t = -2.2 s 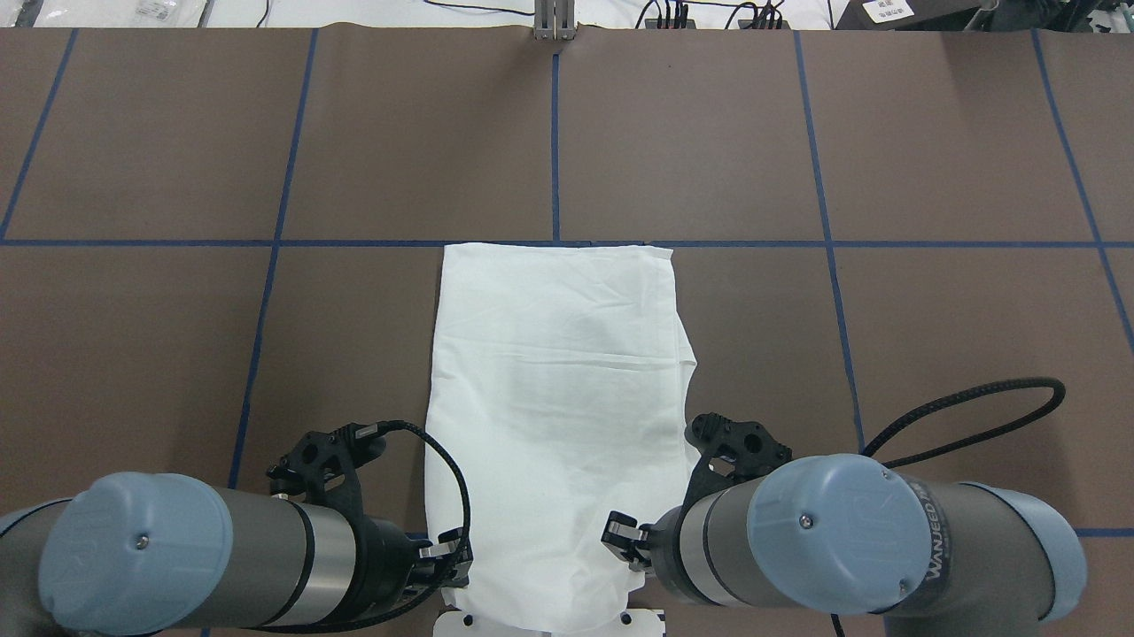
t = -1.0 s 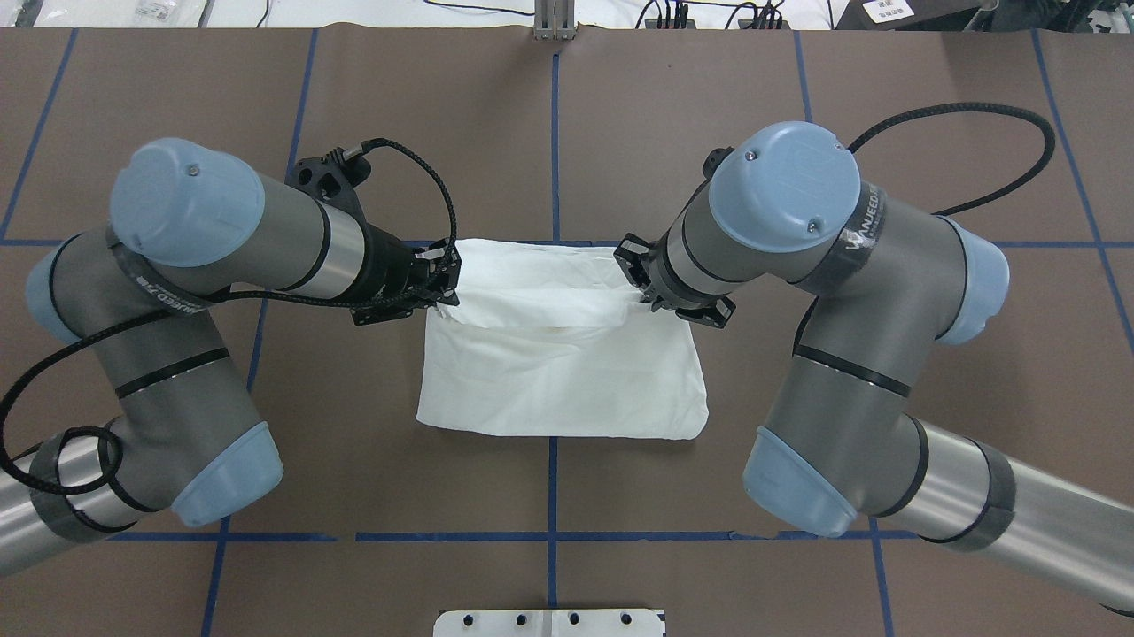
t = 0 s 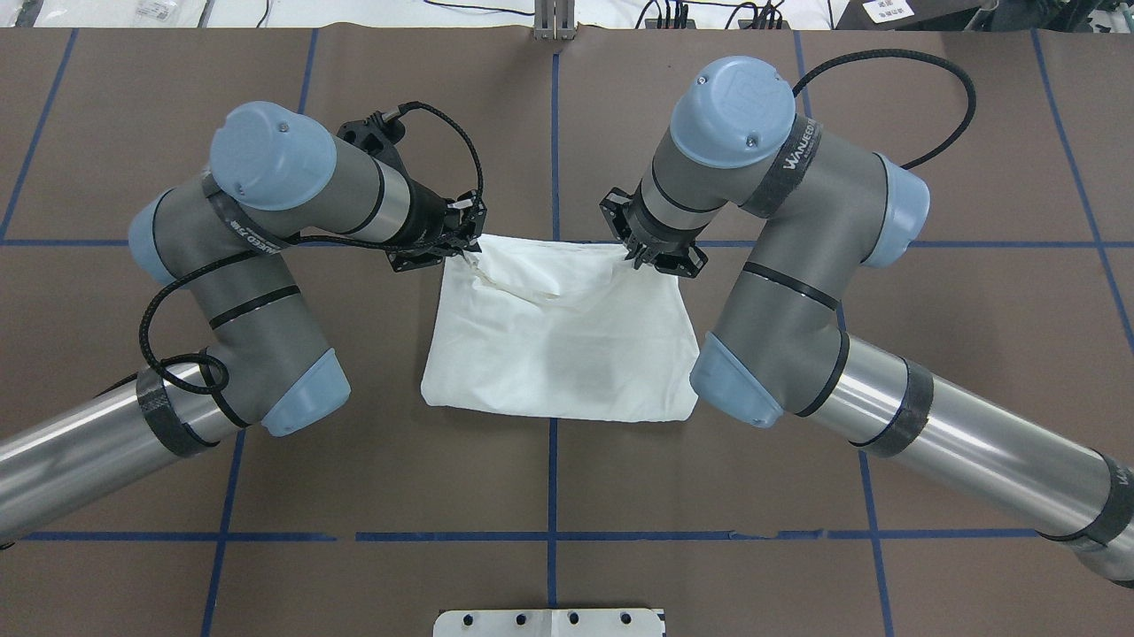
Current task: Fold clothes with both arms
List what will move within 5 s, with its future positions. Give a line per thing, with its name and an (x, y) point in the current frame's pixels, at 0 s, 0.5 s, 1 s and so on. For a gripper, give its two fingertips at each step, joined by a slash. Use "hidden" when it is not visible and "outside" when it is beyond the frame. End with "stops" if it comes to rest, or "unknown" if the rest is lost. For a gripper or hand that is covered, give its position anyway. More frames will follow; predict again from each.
robot's left gripper: (471, 250)/(474, 248) (472, 245)/(477, 242) (407, 211)/(457, 175) (320, 191)/(381, 163) (265, 173)/(331, 153) stops
robot's right gripper: (633, 259)/(637, 262) (630, 259)/(636, 263) (636, 222)/(679, 254) (602, 248)/(667, 278) (585, 275)/(652, 290) (594, 243)/(655, 259) (604, 257)/(643, 268) (616, 263)/(641, 270) (628, 254)/(651, 261) (630, 261)/(652, 268) (643, 262)/(644, 262)

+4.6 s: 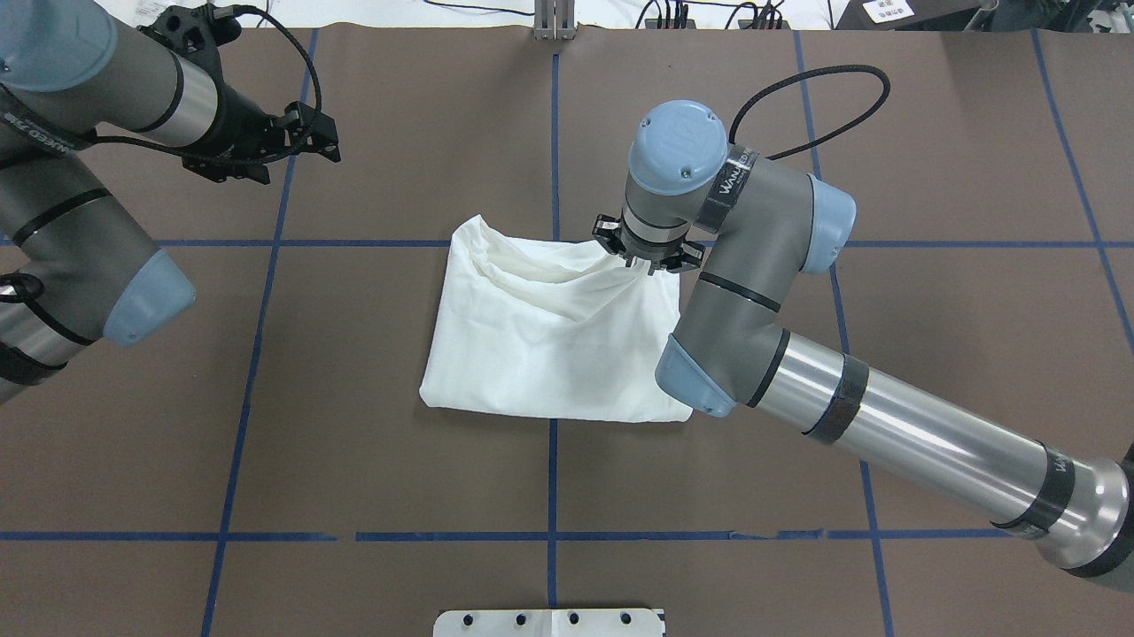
white garment: (558, 327) (562, 324) (585, 306) stops
robot's left gripper: (270, 176)/(334, 156) (270, 176)/(335, 156) (272, 174)/(337, 154) (276, 172)/(341, 152) (328, 176)/(390, 155) (396, 183)/(449, 164) (461, 193)/(507, 179) (492, 206)/(526, 196) (503, 211)/(520, 207) (483, 173)/(484, 173) (468, 165)/(470, 164)
robot's right gripper: (631, 263)/(650, 269) (648, 256)/(648, 256) (694, 242)/(695, 242) (696, 227)/(719, 235) (687, 181)/(750, 201) (726, 148)/(795, 166) (757, 133)/(827, 149) (763, 133)/(833, 149) stops

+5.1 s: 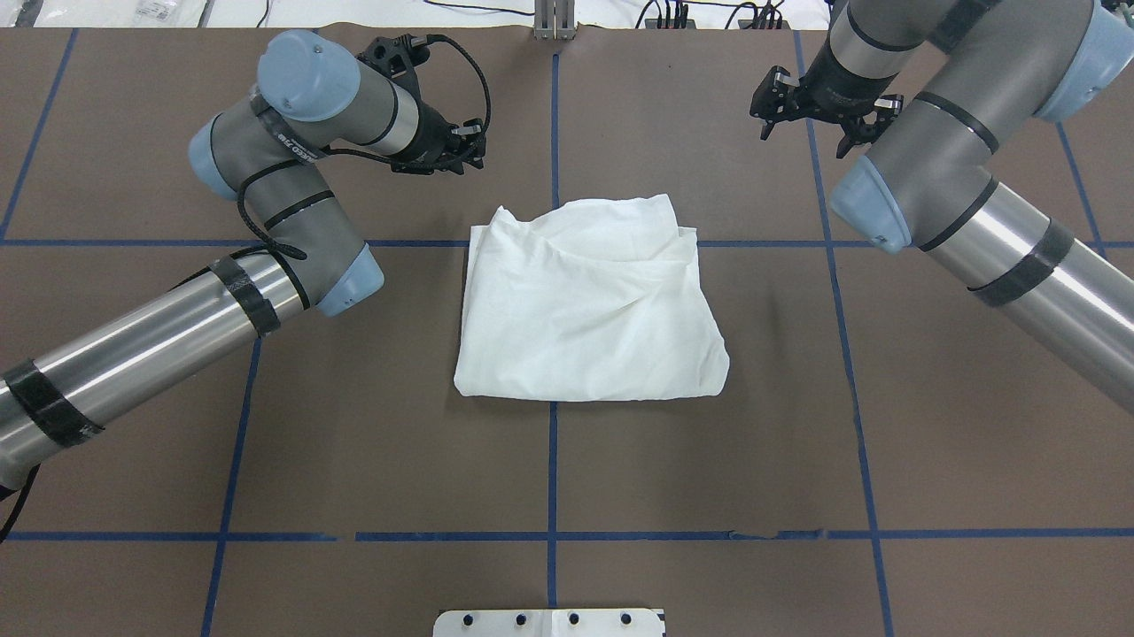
white garment: (588, 304) (588, 304) (588, 304) (588, 304) (579, 296) (567, 285) (562, 280) stops
robot's left gripper: (467, 167)/(474, 165) (466, 194)/(515, 179) (483, 210)/(522, 199) (501, 209)/(502, 209) (484, 193)/(485, 192) (452, 187)/(453, 186) (424, 175)/(433, 173) (277, 153)/(329, 147) (58, 171)/(117, 174) outside outside
robot's right gripper: (766, 136)/(835, 152) (766, 138)/(835, 155) (768, 141)/(837, 157) (769, 142)/(838, 158) (771, 142)/(840, 159) (781, 151)/(848, 167) (793, 153)/(861, 166) (875, 140)/(945, 146) (1038, 157)/(1108, 151) outside outside

